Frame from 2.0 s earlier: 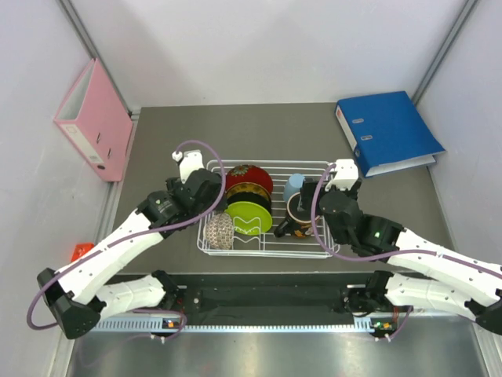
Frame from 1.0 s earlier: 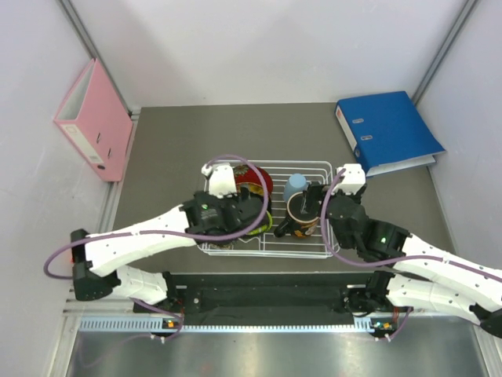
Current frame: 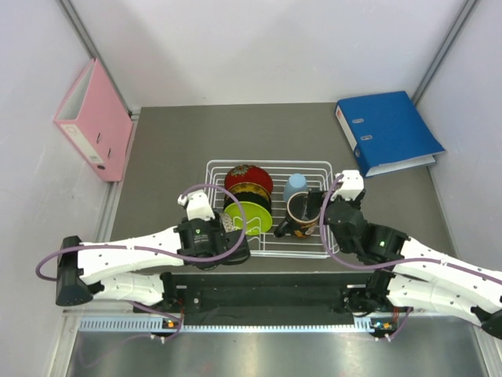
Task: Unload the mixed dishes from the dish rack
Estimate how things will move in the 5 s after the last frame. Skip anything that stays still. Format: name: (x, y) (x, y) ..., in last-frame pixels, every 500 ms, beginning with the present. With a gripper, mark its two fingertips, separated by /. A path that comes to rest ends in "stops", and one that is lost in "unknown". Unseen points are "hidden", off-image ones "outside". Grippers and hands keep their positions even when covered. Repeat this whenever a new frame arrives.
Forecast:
small patterned bowl: (220, 231) (220, 231) (220, 231) hidden hidden hidden hidden hidden (230, 228) (230, 225) (233, 224)
robot's left gripper: (202, 232)/(216, 228) (199, 232)/(215, 229) (201, 231)/(218, 229) (209, 235)/(219, 234) (209, 234)/(215, 234) (213, 226)/(219, 226) (218, 218)/(218, 218) (214, 219)/(234, 216) (209, 231)/(226, 226) (206, 235)/(222, 229) (207, 238)/(208, 238)
robot's right gripper: (306, 198)/(337, 197) (304, 199)/(335, 198) (304, 202)/(334, 201) (304, 203)/(334, 202) (305, 204)/(334, 202) (305, 204)/(335, 203) (306, 204)/(335, 203) (306, 204)/(335, 203) (304, 206)/(334, 204) stops

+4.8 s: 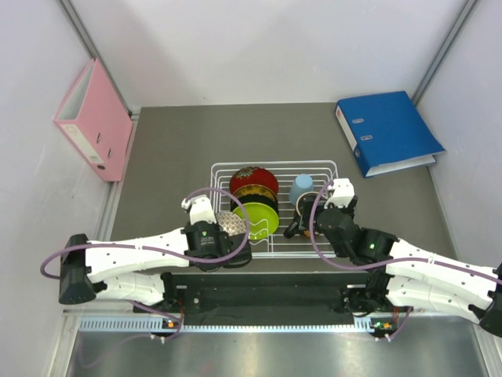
small patterned bowl: (231, 225) (236, 222) (225, 188) (205, 133) (176, 140) (162, 150) stops
robot's left gripper: (205, 238)/(213, 236) (208, 234)/(208, 234) (223, 207)/(223, 207) (184, 137)/(184, 137) (154, 152)/(154, 152) (154, 163)/(154, 163) (147, 169)/(159, 154) (166, 127)/(186, 108) (259, 186)/(286, 193) (283, 211)/(297, 226) (286, 219)/(298, 233)
robot's right gripper: (302, 209)/(331, 207) (302, 210)/(331, 208) (303, 209)/(332, 207) (303, 205)/(332, 202) (307, 201)/(336, 199) (302, 204)/(331, 201) (298, 206)/(327, 202) (298, 195)/(329, 193) (313, 185)/(344, 188) (325, 184)/(355, 188) (326, 191)/(357, 194)

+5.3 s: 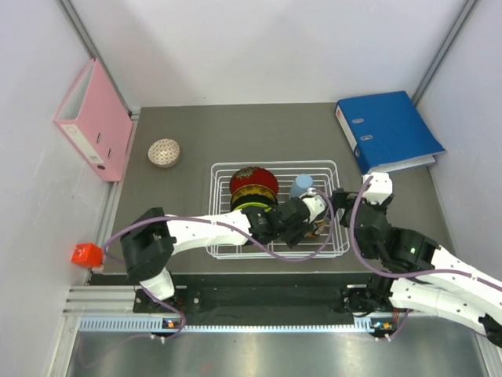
black skull mug with red interior: (309, 215) (315, 217) (314, 211) (313, 203) (298, 181) (282, 140) (282, 128) (286, 141) (282, 153) (283, 153) (284, 149)
robot's left gripper: (289, 223)/(299, 237) (297, 229)/(300, 233) (291, 227)/(293, 231) (295, 206)/(298, 210) (278, 195)/(282, 198) (282, 165)/(284, 164) (282, 147)/(281, 145) (279, 162)/(277, 161) (274, 174)/(273, 172) (275, 174)/(273, 173) (277, 173)/(275, 169)
robot's right gripper: (329, 198)/(360, 200) (331, 199)/(363, 200) (328, 198)/(360, 199) (333, 177)/(365, 181) (357, 171)/(382, 178) (335, 177)/(363, 180) (322, 170)/(348, 170) (306, 156)/(332, 154) (286, 150)/(303, 142) (285, 154)/(290, 150) (293, 151)/(295, 150)

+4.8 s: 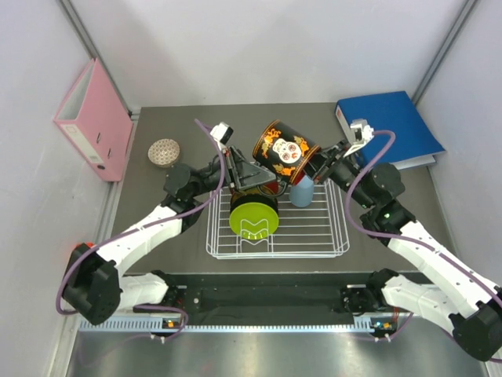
black skull mug with red interior: (285, 155) (282, 137) (317, 80) (316, 110) (321, 128) stops
robot's left gripper: (276, 175)/(275, 174) (245, 150)/(250, 138) (209, 170)/(220, 151) (205, 186)/(217, 165) (206, 194)/(218, 172) (209, 198)/(221, 176) (210, 191)/(223, 173) (253, 169)/(275, 167) (291, 192)/(314, 206) (293, 186)/(316, 199) (294, 182)/(315, 193)
robot's right gripper: (292, 152)/(294, 151) (296, 131)/(298, 131) (329, 80)/(331, 81) (330, 118)/(332, 118) (335, 137)/(337, 138) (329, 132)/(340, 136) (322, 105)/(337, 114) (312, 128)/(329, 134) (338, 148)/(356, 153) (344, 158)/(361, 162) (342, 162)/(358, 165)

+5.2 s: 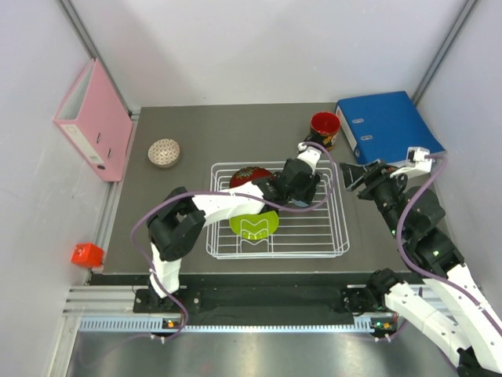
light blue cup: (301, 190) (303, 184) (309, 161) (301, 155) (301, 157) (301, 156) (320, 121) (334, 90) (328, 102) (326, 116) (325, 128)
robot's left gripper: (296, 183)/(313, 191) (295, 179)/(313, 187) (287, 150)/(300, 154) (295, 159)/(291, 147) (296, 161)/(290, 147) (294, 158)/(287, 144) (279, 135)/(281, 124) (230, 153)/(247, 140) (225, 175)/(242, 159) (225, 181)/(242, 165) (225, 185)/(242, 168)
robot's right gripper: (341, 162)/(358, 166) (345, 161)/(362, 165) (357, 150)/(376, 157) (328, 159)/(346, 159) (316, 163)/(332, 161) (315, 157)/(315, 157) (345, 128)/(345, 128) (341, 103)/(341, 104) (342, 98)/(342, 98) (338, 124)/(338, 125) (329, 115)/(342, 121)

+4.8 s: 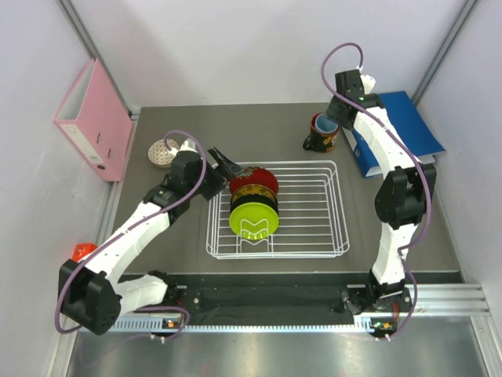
red floral plate: (254, 185) (254, 185) (254, 185) (254, 185) (254, 185) (254, 185) (254, 184) (256, 182) (251, 177) (254, 141) (227, 97)
robot's left gripper: (225, 185)/(242, 169) (219, 184)/(239, 170) (214, 187)/(239, 186) (214, 165)/(235, 173) (216, 170)/(234, 180) (224, 171)/(240, 180) (231, 174)/(239, 179) (237, 178)/(237, 178) (232, 174)/(232, 174) (232, 140)/(232, 140) (205, 104)/(205, 104)
robot's right gripper: (330, 119)/(342, 124) (300, 121)/(328, 128) (295, 192)/(322, 190) (295, 187)/(322, 185) (296, 186)/(323, 184) (297, 189)/(324, 186) stops

